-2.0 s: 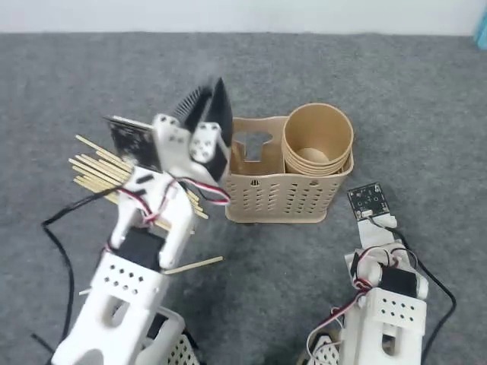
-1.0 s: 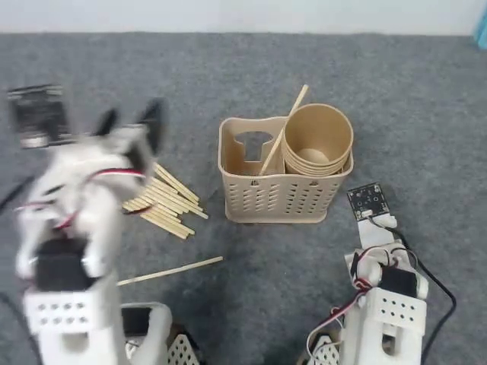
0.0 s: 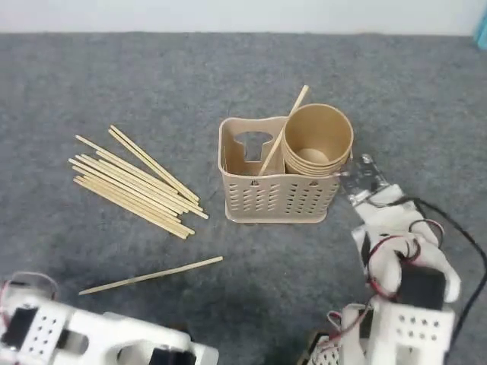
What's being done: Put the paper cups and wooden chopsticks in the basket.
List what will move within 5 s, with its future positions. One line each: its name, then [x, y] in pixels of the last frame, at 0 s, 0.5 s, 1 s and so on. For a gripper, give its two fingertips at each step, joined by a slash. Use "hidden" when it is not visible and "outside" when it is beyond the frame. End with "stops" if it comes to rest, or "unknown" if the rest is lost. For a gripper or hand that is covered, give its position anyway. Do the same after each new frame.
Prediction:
wooden chopstick: [151, 276] [151, 276] [151, 276] [151, 276] [151, 276] [151, 276] [151, 276] [151, 276] [151, 276] [151, 281] [144, 310]
left gripper: outside outside outside outside outside outside outside [44, 280]/[71, 269] [68, 290]/[93, 278] [78, 285]/[94, 276] [63, 269]/[80, 260]
right gripper: [364, 255]/[377, 249] [258, 263]/[263, 250] [188, 267]/[188, 250] [172, 266]/[173, 249] [156, 265]/[157, 247] [160, 258]/[161, 241] [164, 252]/[166, 235] [170, 244]/[173, 226] [177, 236]/[179, 219] [179, 234]/[181, 217] [181, 232]/[182, 216]

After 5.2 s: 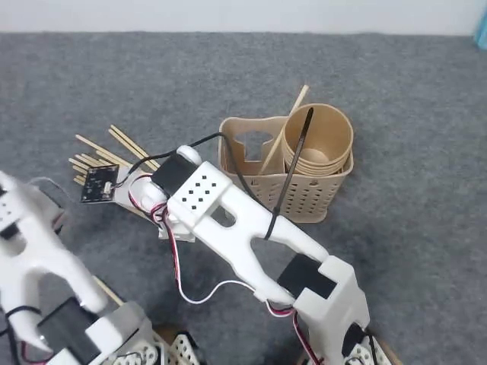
beige plastic basket: [283, 169] [283, 169] [283, 169] [283, 169] [283, 169] [283, 169] [283, 169] [280, 155] stops
stack of paper cups: [317, 142] [317, 142] [317, 142] [317, 142] [317, 142] [317, 142] [317, 142] [314, 134] stops
wooden chopstick: [280, 135] [280, 135] [280, 135] [280, 135] [280, 135] [280, 135] [280, 135] [282, 124] stops
wooden chopstick: [142, 322] [142, 322] [142, 322] [142, 322] [142, 322] [142, 322] [142, 322] [142, 322] [142, 322] [146, 322] [151, 319]
left gripper: [57, 262]/[75, 253] [72, 272]/[90, 261] [82, 277]/[101, 265] [92, 283]/[111, 274] [84, 278]/[103, 268] [56, 272]/[76, 259] [27, 266]/[50, 249] [59, 263]/[84, 244] [105, 280]/[135, 263] [105, 277]/[130, 265] [117, 266]/[134, 261]
right gripper: [181, 232]/[183, 216] [185, 233]/[185, 217] [186, 233]/[186, 217] [186, 233]/[186, 217] [186, 233]/[186, 217] [191, 228]/[193, 212] [196, 223]/[200, 207] [232, 192]/[242, 178] stops

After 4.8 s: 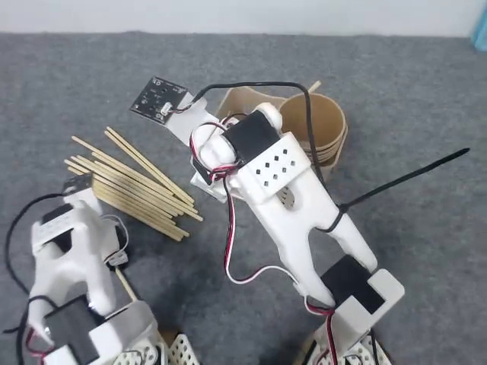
wooden chopstick: [149, 322] [154, 316] [155, 312] [155, 312] [155, 312] [155, 312] [154, 312] [154, 313] [153, 313] [177, 308] [189, 306]
left gripper: [109, 271]/[126, 265] [129, 257]/[145, 255] [142, 238]/[157, 236] [87, 256]/[103, 250] [43, 271]/[59, 261] outside outside outside outside outside outside
right gripper: [232, 192]/[242, 178] [232, 192]/[242, 178] [232, 192]/[242, 178] [232, 192]/[242, 178] [224, 200]/[235, 186] [183, 242]/[198, 226] [168, 267]/[184, 249] [159, 286]/[175, 268] [147, 295]/[163, 276] [146, 282]/[157, 270] [143, 275]/[149, 267]

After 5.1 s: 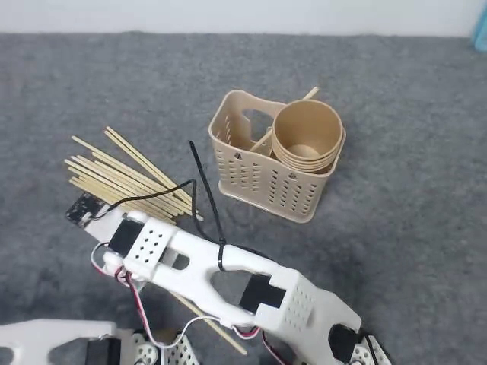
wooden chopstick: [190, 306] hidden [207, 199] [224, 153] [252, 76] [252, 84] [246, 113] [240, 142] [247, 150] [256, 156] [259, 158]
left gripper: outside outside outside outside [65, 263]/[88, 248] [66, 261]/[89, 246] [67, 259]/[92, 243] [68, 257]/[94, 240] [68, 257]/[94, 240] [69, 256]/[95, 239] [69, 252]/[94, 235]
right gripper: [142, 274]/[147, 266] [149, 246]/[155, 238] [157, 193]/[165, 185] [185, 110]/[195, 105] [226, 18]/[238, 17] [236, 35]/[247, 34] [237, 79]/[248, 77] [239, 123]/[250, 120] [236, 129]/[258, 118] [274, 164]/[300, 148] [317, 219]/[343, 207]

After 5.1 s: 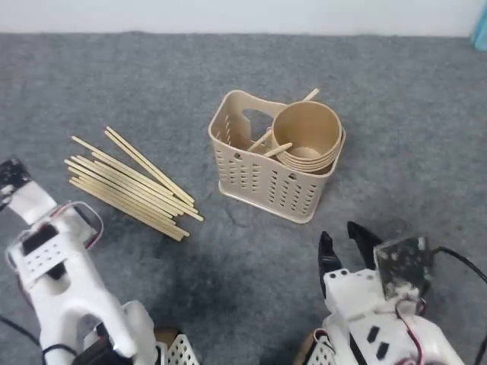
wooden chopstick: [126, 210] [126, 210] [126, 210] [126, 210] [123, 213] [116, 228] [103, 230] [74, 201] [85, 90] [166, 32] [204, 65]
left gripper: [68, 251]/[93, 234] [57, 222]/[78, 208] [62, 206]/[81, 192] [68, 203]/[85, 188] [76, 207]/[92, 194] [81, 215]/[92, 209] [69, 207]/[76, 202] [34, 155]/[41, 148] [77, 81]/[86, 75] [128, 3]/[142, 0] [151, 30]/[172, 27]
right gripper: [324, 232]/[350, 222] [320, 231]/[346, 223] [320, 242]/[347, 237] [320, 245]/[347, 241] [320, 245]/[347, 241] [320, 246]/[347, 242] [320, 247]/[347, 243] [323, 246]/[350, 243] [336, 238]/[363, 240] stops

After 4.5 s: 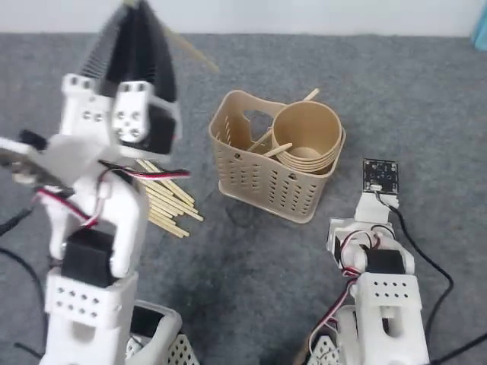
beige plastic basket: [275, 157] [275, 157] [275, 157] [275, 157] [275, 157] [275, 157] [275, 157] [275, 157] [275, 157] [269, 153] [260, 144]
stack of paper cups: [307, 138] [307, 138] [307, 138] [307, 138] [307, 138] [307, 138] [307, 138] [307, 138] [305, 138] [301, 133] [291, 121]
wooden chopstick: [276, 126] [276, 127] [276, 127] [276, 128] [276, 128] [276, 128] [276, 128] [276, 128] [275, 128] [267, 125] [253, 118]
wooden chopstick: [166, 32] [204, 65] [243, 98] [274, 125] [274, 125] [274, 125] [274, 125] [274, 125] [272, 124] [265, 122] [251, 116]
left gripper: [128, 3]/[142, 0] [151, 30]/[172, 27] [175, 57]/[203, 54] [166, 75]/[202, 71] [93, 180]/[127, 167] [97, 213]/[129, 201] stops
right gripper: [336, 236]/[364, 237] [337, 235]/[364, 237] [337, 235]/[364, 236] [337, 234]/[364, 236] [351, 215]/[379, 220] [370, 163]/[403, 170] [331, 139]/[361, 143] [319, 131]/[348, 135] [312, 148]/[340, 149] [314, 144]/[331, 144] [311, 128]/[321, 126]

